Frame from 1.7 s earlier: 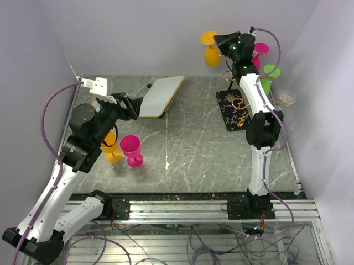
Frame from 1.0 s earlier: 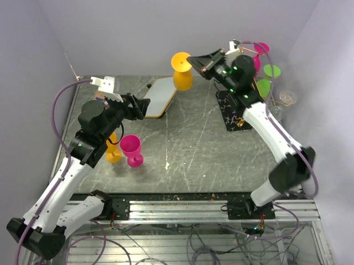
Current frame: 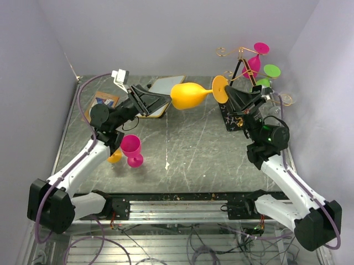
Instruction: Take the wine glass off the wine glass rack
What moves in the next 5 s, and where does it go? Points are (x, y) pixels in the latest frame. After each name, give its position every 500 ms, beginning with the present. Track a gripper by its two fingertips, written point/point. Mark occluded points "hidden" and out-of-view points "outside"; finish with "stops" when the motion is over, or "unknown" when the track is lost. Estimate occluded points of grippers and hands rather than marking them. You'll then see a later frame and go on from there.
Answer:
orange wine glass: (196, 94) (192, 104) (188, 113) (176, 128) (160, 145) (155, 150) stops
robot's left gripper: (171, 97)/(171, 98) (176, 102)/(176, 102) (178, 114)/(178, 114) (182, 131)/(182, 131) (166, 147)/(166, 147) (160, 147)/(169, 150) (169, 115)/(182, 121) (152, 103)/(167, 112) (128, 101)/(146, 107) (125, 98)/(142, 103) (124, 98)/(142, 102)
robot's right gripper: (226, 85)/(225, 86) (226, 89)/(225, 90) (232, 104)/(233, 113) (265, 103)/(273, 113) (269, 106)/(278, 116) (270, 96)/(281, 108) (258, 79)/(270, 89) (287, 83)/(295, 96) (298, 93)/(304, 107) (294, 93)/(299, 103) (294, 95)/(297, 100)

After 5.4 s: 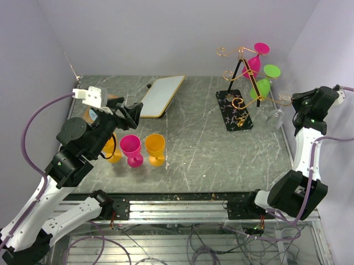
clear wine glass: (279, 112) (281, 113) (286, 116) (285, 116) (277, 111) (278, 101) (293, 102) (293, 110) (267, 119) (242, 116) (222, 112)
robot's left gripper: (124, 98)/(142, 102) (124, 98)/(142, 102) (125, 98)/(143, 103) (126, 98)/(144, 103) (126, 98)/(144, 103) (126, 98)/(144, 103) (125, 98)/(143, 103) (127, 98)/(144, 103) (137, 100)/(154, 104) (148, 104)/(162, 106) (169, 112)/(178, 111)
robot's right gripper: (295, 95)/(296, 97) (296, 93)/(296, 95) (299, 96)/(300, 97) (296, 97)/(296, 97) (288, 93)/(289, 93) (290, 82)/(290, 82) (304, 79)/(304, 80) (312, 96)/(312, 96) (272, 104)/(272, 105) (237, 112)/(237, 112) (237, 96)/(236, 96)

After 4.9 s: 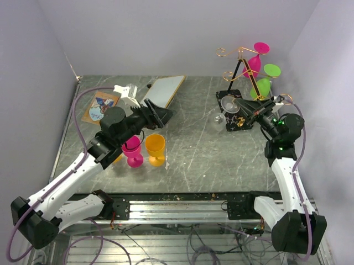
clear wine glass: (222, 114) (221, 104) (217, 103) (214, 103) (209, 104) (205, 108) (203, 113) (197, 123) (184, 138) (181, 143) (179, 146)
robot's left gripper: (165, 111)/(175, 110) (185, 113)/(188, 110) (193, 113)/(191, 110) (194, 112)/(192, 109) (192, 111)/(190, 110) (190, 109)/(190, 109) (189, 113)/(189, 113) (193, 122)/(193, 122) (190, 140)/(190, 140) (185, 144)/(185, 144) (183, 147)/(183, 147)
robot's right gripper: (236, 99)/(235, 99) (240, 86)/(240, 87) (238, 85)/(238, 86) (234, 86)/(233, 87) (236, 87)/(235, 87) (233, 90)/(232, 91) (238, 93)/(235, 99) (258, 94)/(266, 106) (276, 95)/(289, 108) (278, 98)/(291, 112) (276, 100)/(290, 113)

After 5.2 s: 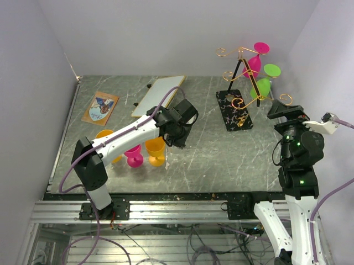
robot's left gripper: (182, 148)/(182, 148) (179, 146)/(183, 147) (176, 132)/(186, 137) (154, 101)/(170, 108) (141, 102)/(157, 110) (128, 100)/(146, 106) (123, 98)/(141, 103) (124, 98)/(142, 103) stops
robot's right gripper: (276, 100)/(290, 113) (276, 100)/(289, 113) (274, 101)/(287, 115) (269, 99)/(283, 112) (264, 77)/(277, 91) (262, 68)/(274, 82) (278, 66)/(288, 81) (273, 69)/(282, 81) (273, 70)/(280, 80) (275, 72)/(279, 78) (277, 72)/(279, 75)

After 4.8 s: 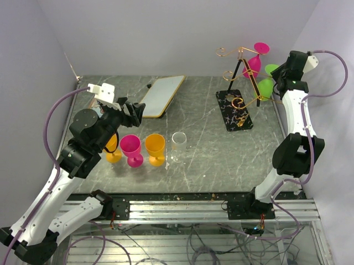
green wine glass: (267, 83) (268, 83) (270, 84) (272, 84) (270, 84) (266, 85) (265, 85) (268, 86) (272, 87) stops
robot's right gripper: (276, 72)/(279, 76) (278, 72)/(279, 75) (278, 72)/(279, 73) (278, 72)/(278, 73) (281, 73)/(281, 73) (277, 71)/(277, 72) (275, 69)/(276, 71) (277, 68)/(277, 69) (280, 70)/(280, 71) (281, 72)/(281, 73) (282, 69)/(282, 69)

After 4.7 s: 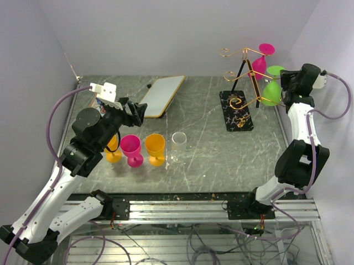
green wine glass: (273, 87) (273, 88) (273, 88) (271, 88) (264, 83) (268, 75) (281, 62) (289, 55) (261, 54) (214, 72) (198, 89)
robot's left gripper: (129, 98)/(146, 104) (129, 98)/(146, 104) (129, 98)/(147, 104) (129, 98)/(147, 104) (130, 99)/(147, 104) (130, 99)/(147, 104) (130, 99)/(148, 104) (131, 99)/(149, 104) (135, 100)/(152, 105) (146, 100)/(163, 105) (165, 101)/(173, 102)
robot's right gripper: (282, 71)/(282, 72) (283, 68)/(282, 69) (286, 74)/(286, 75) (282, 73)/(282, 74) (274, 67)/(274, 68) (279, 59)/(279, 60) (289, 49)/(289, 50) (297, 41)/(297, 42) (271, 39)/(272, 39) (224, 67)/(224, 67) (220, 77)/(220, 77)

